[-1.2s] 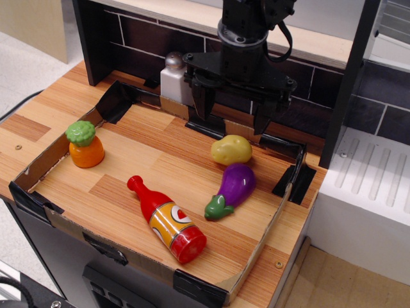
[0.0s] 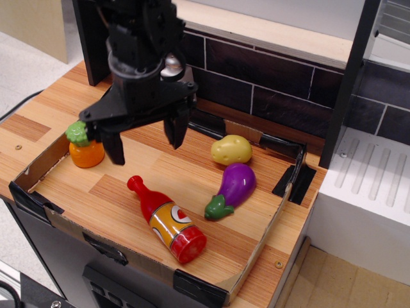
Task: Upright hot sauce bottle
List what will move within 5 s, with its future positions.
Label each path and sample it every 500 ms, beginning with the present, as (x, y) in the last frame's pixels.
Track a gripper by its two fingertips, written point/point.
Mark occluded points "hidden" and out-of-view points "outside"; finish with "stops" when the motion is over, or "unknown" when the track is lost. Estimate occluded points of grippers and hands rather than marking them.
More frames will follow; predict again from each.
red hot sauce bottle: (168, 221) (168, 221) (168, 221) (168, 215) (164, 182) (156, 145) (155, 115) (162, 104) (154, 110) (152, 123) (153, 128)
black robot gripper: (119, 164)/(176, 148) (124, 181)/(170, 164) (130, 198)/(164, 180) (133, 203)/(159, 185) (131, 165)/(156, 150) (127, 123)/(152, 111) (128, 87)/(152, 78) (135, 71)/(159, 65) (131, 79)/(155, 73) (131, 94)/(156, 87) (116, 96)/(173, 82)

